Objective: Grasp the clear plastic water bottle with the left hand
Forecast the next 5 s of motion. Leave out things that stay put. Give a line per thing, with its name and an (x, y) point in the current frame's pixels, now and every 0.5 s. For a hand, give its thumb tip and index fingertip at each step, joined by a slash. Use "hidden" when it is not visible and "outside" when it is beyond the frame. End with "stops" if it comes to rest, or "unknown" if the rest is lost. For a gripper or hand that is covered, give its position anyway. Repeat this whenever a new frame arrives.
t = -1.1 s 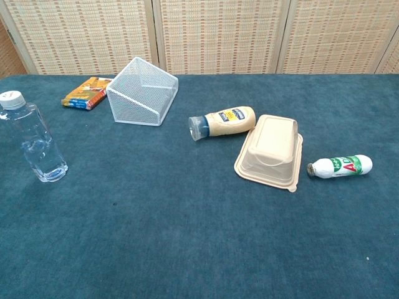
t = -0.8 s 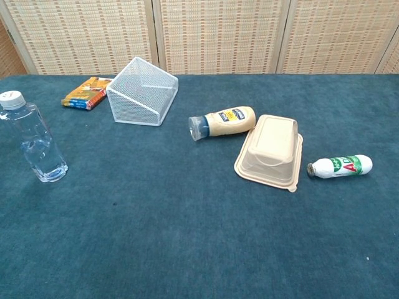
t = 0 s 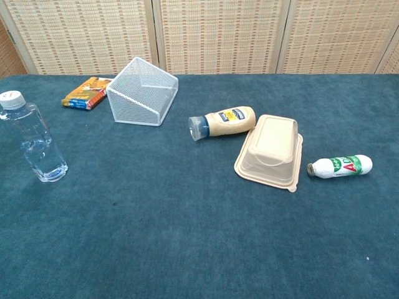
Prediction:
clear plastic water bottle: (33, 138) (33, 138) (35, 137) (33, 127) (13, 99) (8, 84) (17, 83) (6, 93) (8, 76) (4, 55) (11, 70)
left robot hand: outside (10, 166)/(17, 122) (37, 155)/(34, 120) (46, 138)/(34, 111) (22, 110)/(17, 86) (10, 89)/(14, 68) (14, 78)/(23, 61) (14, 106)/(15, 84) (11, 75)/(14, 58) (3, 50)/(11, 35) (11, 61)/(17, 45)

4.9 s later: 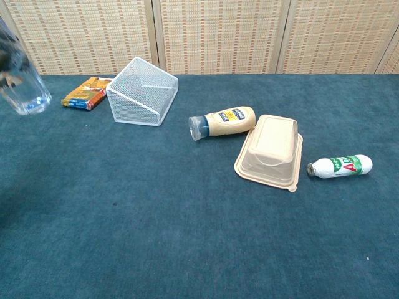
clear plastic water bottle: (9, 66) (19, 93) (36, 124) (38, 129) (36, 128) (38, 130) (43, 136) (44, 135) (42, 135) (35, 135) (34, 135)
left robot hand: (7, 55)/(16, 40) (31, 98)/(23, 75) (49, 133)/(39, 105) (51, 139)/(42, 109) (49, 138)/(41, 106) (49, 141)/(42, 105) (51, 147)/(49, 102) (49, 144)/(49, 97) (50, 136)/(53, 89) (24, 87)/(24, 23) outside

